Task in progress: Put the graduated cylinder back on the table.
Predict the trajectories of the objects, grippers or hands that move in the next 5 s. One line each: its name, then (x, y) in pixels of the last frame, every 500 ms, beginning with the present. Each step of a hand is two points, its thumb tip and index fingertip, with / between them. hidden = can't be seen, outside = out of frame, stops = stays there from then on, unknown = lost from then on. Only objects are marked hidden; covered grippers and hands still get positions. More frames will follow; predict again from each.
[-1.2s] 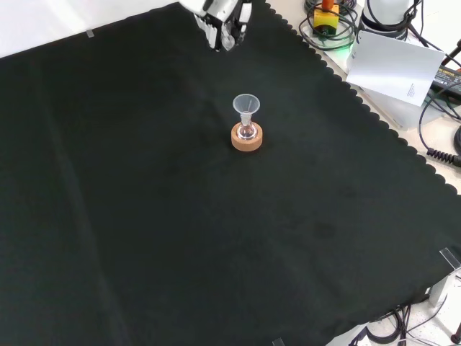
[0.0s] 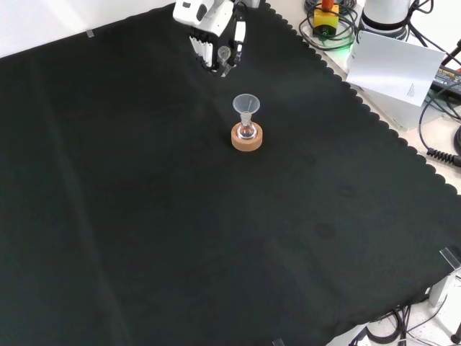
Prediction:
clear graduated cylinder: (223, 61) (213, 70) (202, 76) (193, 86) (185, 95) (180, 105) (175, 109) (174, 111) (175, 114) (176, 117) (177, 119)
white five-fingered robot hand: (233, 64)/(215, 70) (222, 74)/(204, 78) (210, 81)/(193, 85) (203, 90)/(185, 93) (195, 99)/(176, 101) (190, 108)/(170, 110) (185, 113)/(166, 115) (184, 116)/(164, 117) (185, 118)/(165, 120) (186, 121)/(167, 123) (187, 123)/(168, 124)

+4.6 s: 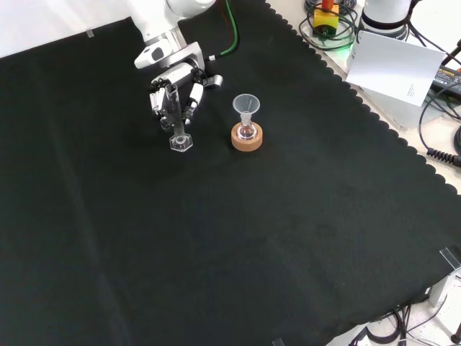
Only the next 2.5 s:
white five-fingered robot hand: (187, 122)/(167, 123) (187, 123)/(168, 125) (189, 125)/(166, 128) (190, 117)/(158, 120) (191, 109)/(150, 113) (191, 104)/(145, 108)

